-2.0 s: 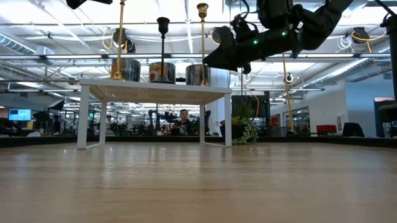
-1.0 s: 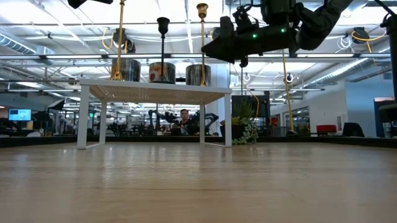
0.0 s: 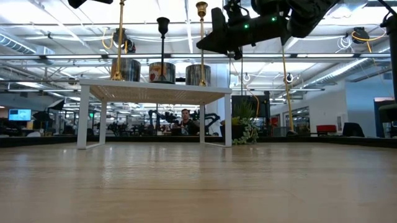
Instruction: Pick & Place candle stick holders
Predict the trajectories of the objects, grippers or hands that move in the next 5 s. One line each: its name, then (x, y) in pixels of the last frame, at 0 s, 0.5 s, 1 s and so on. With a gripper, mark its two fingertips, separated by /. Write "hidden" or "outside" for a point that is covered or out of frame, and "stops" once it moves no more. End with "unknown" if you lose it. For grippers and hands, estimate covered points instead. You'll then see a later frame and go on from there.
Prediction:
robot's left gripper: (113, 2)/outside (113, 2)/outside (113, 2)/outside outside outside (94, 26)/(89, 19) (90, 43)/(84, 36) (87, 48)/(81, 42) (89, 53)/(83, 48) stops
robot's right gripper: (198, 45)/(198, 45) (200, 41)/(201, 41) (199, 44)/(202, 45) (202, 39)/(207, 43) (237, 28)/(241, 31) (269, 19)/(267, 26) (295, 26)/(289, 35) (312, 41)/(304, 50) (323, 47)/(311, 56) (325, 54)/(313, 61) (326, 55)/(313, 62)

